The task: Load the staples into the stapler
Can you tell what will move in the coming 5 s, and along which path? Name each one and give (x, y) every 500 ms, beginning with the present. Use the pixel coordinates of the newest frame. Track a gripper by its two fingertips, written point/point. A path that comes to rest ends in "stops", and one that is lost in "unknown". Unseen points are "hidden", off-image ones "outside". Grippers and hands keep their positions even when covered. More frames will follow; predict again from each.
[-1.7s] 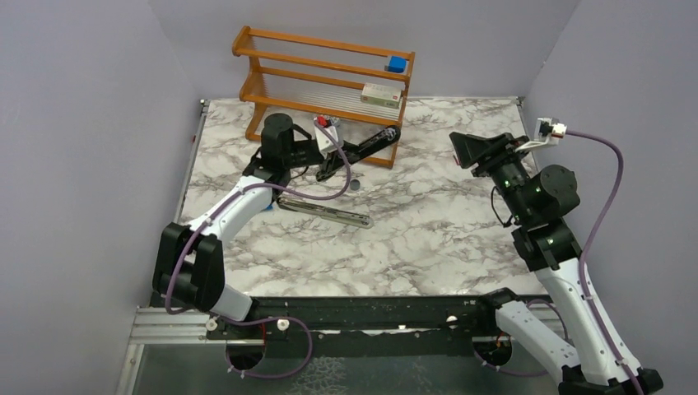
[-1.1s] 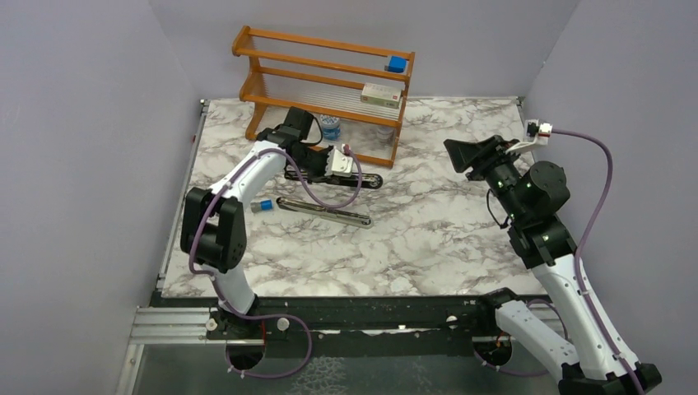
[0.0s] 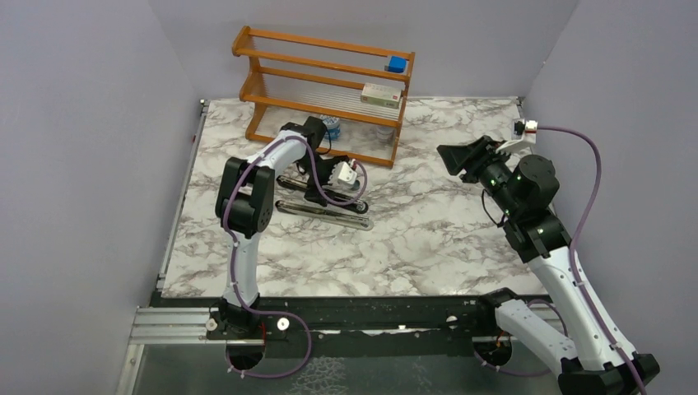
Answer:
red and white staple box: hidden hidden hidden (465, 157) (465, 157) (465, 157) (465, 158) (465, 159) (460, 171) (452, 179) (446, 185)
robot's left gripper: (337, 182)/(327, 206) (339, 153)/(334, 182) (315, 134)/(340, 152) (308, 137)/(336, 146) (307, 140)/(335, 149) (309, 143)/(336, 153) (312, 145)/(339, 155) stops
robot's right gripper: (441, 145)/(453, 148) (445, 145)/(458, 149) (438, 152)/(459, 163) (452, 139)/(473, 153) (443, 140)/(467, 138) (454, 149)/(477, 146) (451, 156)/(473, 153) (453, 159)/(472, 156) (449, 168)/(468, 169) (413, 192)/(436, 193) (430, 166)/(458, 168)

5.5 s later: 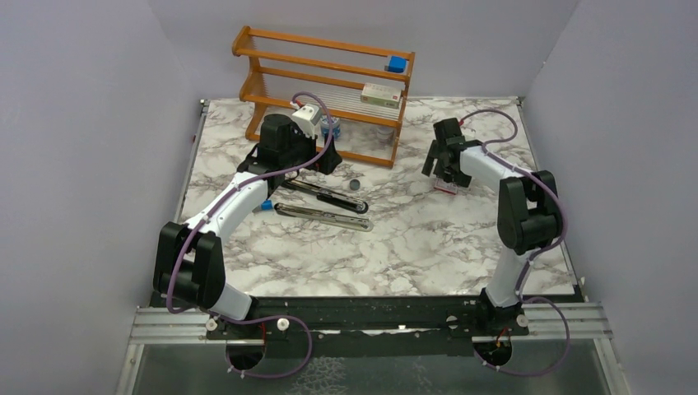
red and white staple box: (446, 185) (447, 187) (447, 189) (444, 196) (423, 214) (411, 218) stops
robot's left gripper: (317, 148)/(342, 158) (316, 149)/(341, 159) (316, 150)/(341, 159) (316, 150)/(341, 159) (316, 150)/(341, 159) (308, 146)/(335, 151) (305, 148)/(332, 150) (337, 154)/(360, 157) (363, 165)/(383, 168) (359, 161)/(378, 163) (359, 164)/(377, 166)
robot's right gripper: (432, 175)/(459, 184) (438, 180)/(465, 188) (437, 181)/(459, 188) (439, 189)/(458, 195) (406, 209)/(426, 213) (398, 212)/(420, 216) (401, 205)/(424, 208) (425, 190)/(447, 198) (422, 174)/(443, 173) (413, 186)/(429, 170) (412, 217)/(421, 199)

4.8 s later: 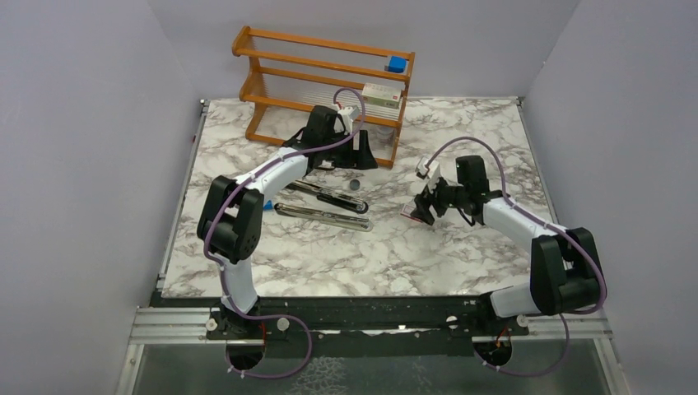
robot's left gripper: (358, 164)/(377, 165) (359, 164)/(377, 166) (361, 167)/(378, 168) (378, 178)/(390, 175) (387, 181)/(397, 178) (396, 196)/(401, 194) (399, 202)/(404, 201) stops

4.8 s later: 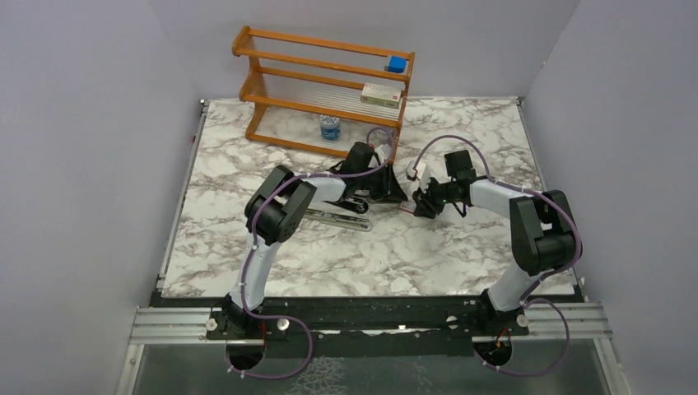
robot's left gripper: (403, 200)/(407, 199) (405, 202)/(409, 201) (407, 203)/(411, 202) (409, 203)/(415, 201) (411, 204)/(417, 202) (404, 203)/(410, 201) (382, 188)/(389, 184) (369, 179)/(378, 177) (371, 180)/(381, 179) (383, 187)/(392, 187) (388, 190)/(395, 189)
robot's right gripper: (416, 212)/(420, 203) (416, 212)/(420, 203) (416, 212)/(419, 203) (416, 212)/(420, 203) (417, 212)/(421, 203) (417, 212)/(420, 203) (415, 211)/(419, 202) (406, 206)/(413, 195) (413, 192)/(426, 191) (425, 204)/(434, 212) (422, 203)/(427, 208)

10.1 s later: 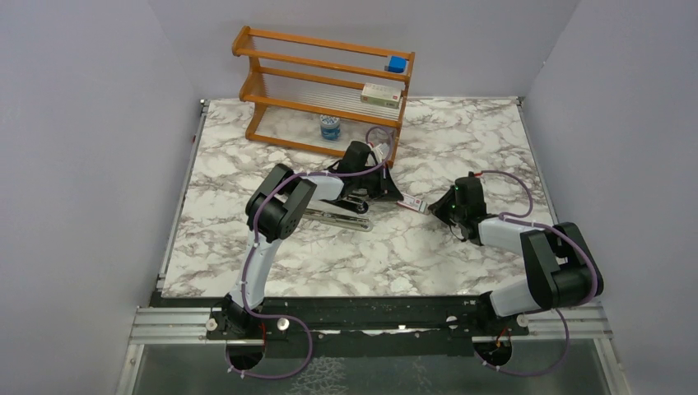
red and white staple box: (409, 203) (409, 203) (404, 197) (396, 192) (399, 189) (405, 189) (405, 187) (405, 183) stops
robot's left gripper: (403, 198)/(403, 198) (403, 198)/(403, 198) (395, 193)/(395, 193) (385, 187)/(385, 187) (397, 186)/(397, 186) (399, 183)/(401, 182) (387, 180)/(398, 173) (361, 172)/(377, 163) (343, 163)/(365, 159) (338, 165)/(361, 162) (319, 154)/(345, 154)
robot's right gripper: (431, 207)/(433, 208) (430, 206)/(430, 206) (435, 206)/(435, 206) (442, 209)/(442, 209) (433, 206)/(433, 206) (429, 207)/(429, 207) (424, 208)/(424, 208) (427, 198)/(427, 198) (424, 196)/(424, 196) (418, 202)/(419, 203) (422, 192)/(429, 196)

